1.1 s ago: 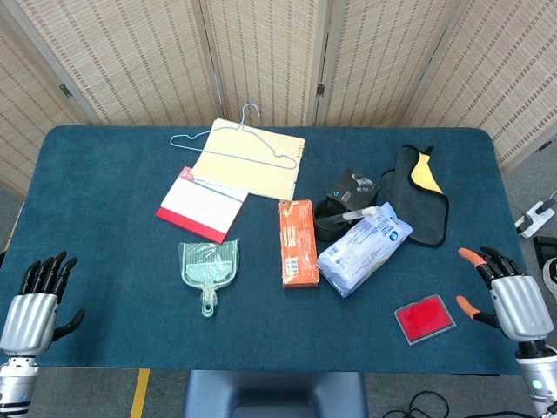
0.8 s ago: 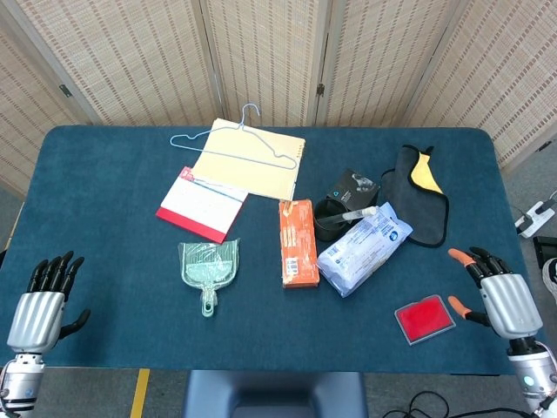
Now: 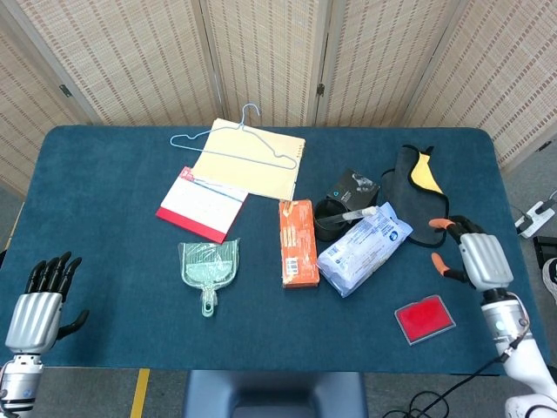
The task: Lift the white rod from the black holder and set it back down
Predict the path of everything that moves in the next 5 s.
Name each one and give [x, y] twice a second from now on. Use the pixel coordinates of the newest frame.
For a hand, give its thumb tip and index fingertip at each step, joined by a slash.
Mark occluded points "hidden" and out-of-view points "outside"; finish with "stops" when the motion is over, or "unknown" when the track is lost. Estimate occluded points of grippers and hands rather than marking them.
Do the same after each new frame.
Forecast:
white rod: [347, 216] [347, 216] [347, 216] [347, 216] [346, 215] [352, 208] [378, 206] [394, 209] [392, 212] [391, 214] [386, 214]
right robot hand: [433, 254]/[430, 223] [386, 233]/[383, 200] [358, 226]/[357, 205] [353, 223]/[353, 208] [349, 219]/[350, 208] [357, 213]/[358, 201] [383, 211]/[384, 198] [397, 214]/[399, 201] [394, 218]/[396, 205] stops

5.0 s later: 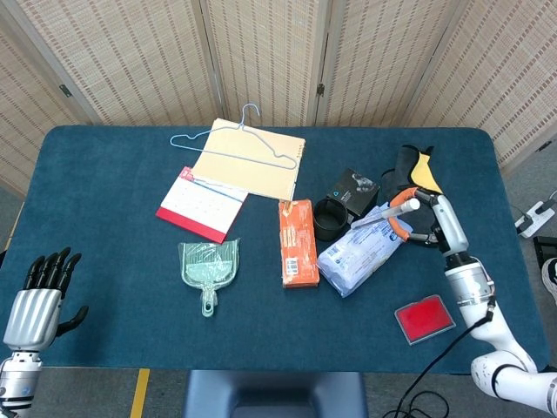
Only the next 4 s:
white rod: [386, 214] [401, 207] [373, 213] [354, 204] [342, 205] [345, 211] stops
right robot hand: [390, 218]/[392, 205] [400, 214]/[402, 201] [378, 217]/[379, 204] [355, 207]/[357, 193] [342, 209]/[343, 195] [345, 219]/[346, 195] [366, 225]/[370, 181] [415, 247]/[425, 194] [453, 278]/[463, 226]

